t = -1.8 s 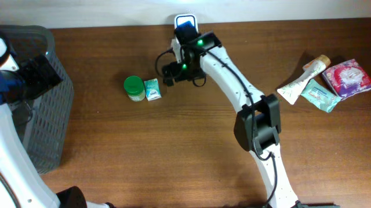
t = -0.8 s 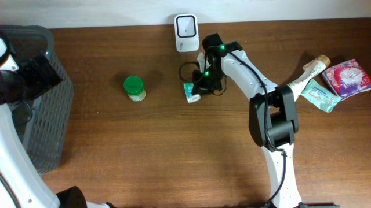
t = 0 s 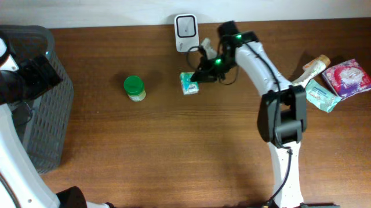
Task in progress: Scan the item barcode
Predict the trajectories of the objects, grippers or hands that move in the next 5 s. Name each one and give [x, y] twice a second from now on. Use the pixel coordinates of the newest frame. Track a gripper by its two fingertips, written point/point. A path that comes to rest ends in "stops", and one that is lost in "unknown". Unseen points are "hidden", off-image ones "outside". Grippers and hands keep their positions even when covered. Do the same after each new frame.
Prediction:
small teal tissue pack: [189, 83] [201, 59] [196, 63] hidden hidden hidden [325, 77] stops
left gripper: [59, 81]/[44, 58] [59, 81]/[44, 58] [59, 81]/[44, 58] [59, 81]/[44, 58] [59, 81]/[44, 58] [59, 81]/[44, 58] [59, 81]/[44, 58] [59, 81]/[44, 58] [58, 81]/[43, 58] [102, 66]/[90, 42] [130, 72]/[112, 60]
right gripper: [193, 81]/[191, 77] [205, 58]/[204, 55] [200, 61]/[199, 58] [189, 46]/[190, 42] [196, 29]/[199, 23] [260, 46]/[265, 42] [280, 63]/[286, 53] [229, 49]/[231, 28] [284, 54]/[303, 59] [297, 55]/[320, 67] [297, 55]/[320, 67]

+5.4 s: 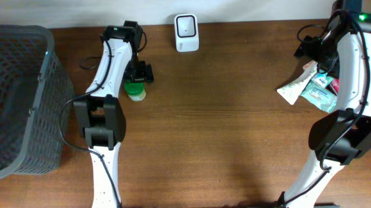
green-lidded jar: [134, 88] [172, 93] [209, 98] [209, 98] [209, 98] [209, 98] [209, 98] [212, 99] [210, 98] stops
left gripper: [148, 81]/[123, 81] [187, 88]/[161, 86] [225, 96]/[198, 90] [154, 47]/[127, 47] [129, 62]/[104, 64] stops
right gripper: [297, 55]/[320, 67] [297, 55]/[320, 67] [297, 55]/[320, 67] [286, 57]/[309, 69] [230, 64]/[256, 80] [198, 71]/[221, 96] [198, 87]/[217, 101] [192, 85]/[225, 97] [192, 85]/[223, 101] [192, 86]/[220, 105] [195, 89]/[218, 100]

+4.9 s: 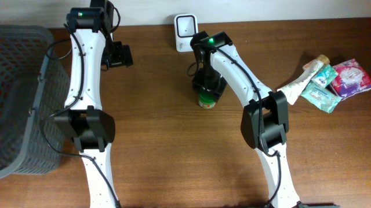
green-lidded jar: [208, 96] [208, 98] [206, 95] [209, 98] [209, 98] [208, 98] hidden hidden hidden hidden [282, 61]
right gripper: [196, 90]/[217, 99] [189, 87]/[220, 103] [193, 90]/[221, 98] [192, 91]/[225, 94] [193, 94]/[225, 97] [195, 95]/[220, 97] [189, 63]/[210, 62] [182, 31]/[200, 27] [203, 25]/[219, 24] [242, 37]/[259, 42] [275, 56]/[290, 66]

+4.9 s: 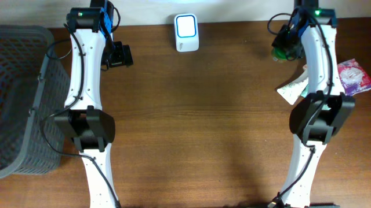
green-lidded jar: [281, 52] [288, 63] stops
left gripper: [129, 62]/[104, 64] [129, 62]/[104, 64] [129, 62]/[104, 64] [129, 62]/[104, 64] [129, 62]/[104, 64] [129, 62]/[104, 64] [129, 62]/[104, 64] [129, 62]/[104, 64] [129, 62]/[104, 64] [129, 62]/[104, 64] [129, 70]/[102, 70]
right gripper: [274, 46]/[290, 57] [285, 44]/[306, 59] [279, 43]/[297, 32] [272, 69]/[293, 54] [265, 101]/[293, 91] [258, 133]/[293, 127] [257, 125]/[293, 119] [261, 124]/[297, 121] stops

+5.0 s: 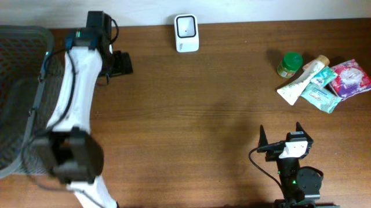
left gripper: [129, 70]/[102, 70] [135, 117]/[99, 113] [137, 130]/[101, 125] [137, 133]/[102, 128] [127, 130]/[93, 131] stops

